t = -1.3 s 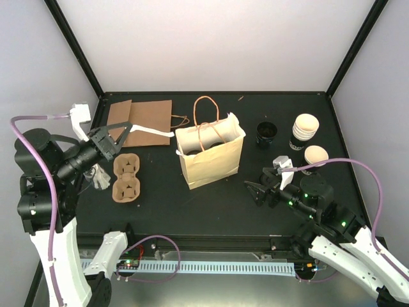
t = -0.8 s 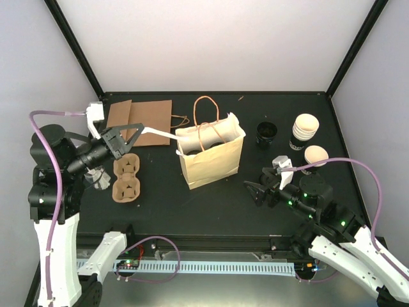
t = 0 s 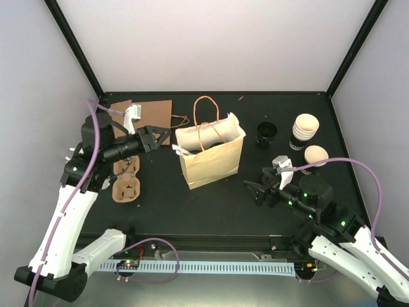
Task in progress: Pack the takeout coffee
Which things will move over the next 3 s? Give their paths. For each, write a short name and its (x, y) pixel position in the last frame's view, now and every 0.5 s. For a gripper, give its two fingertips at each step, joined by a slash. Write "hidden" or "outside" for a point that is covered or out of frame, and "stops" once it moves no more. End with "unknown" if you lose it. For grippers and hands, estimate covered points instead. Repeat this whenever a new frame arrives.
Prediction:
left gripper: (170, 130)/(171, 133) (165, 147)/(166, 149) (159, 163)/(161, 165) (142, 156)/(156, 159) (125, 148)/(150, 149) (118, 144)/(148, 145) (122, 138)/(151, 140)
right gripper: (244, 182)/(263, 169) (253, 175)/(275, 163) (261, 167)/(286, 158) (261, 160)/(286, 152) (273, 149)/(298, 145) (282, 142)/(310, 142) (282, 136)/(311, 136)

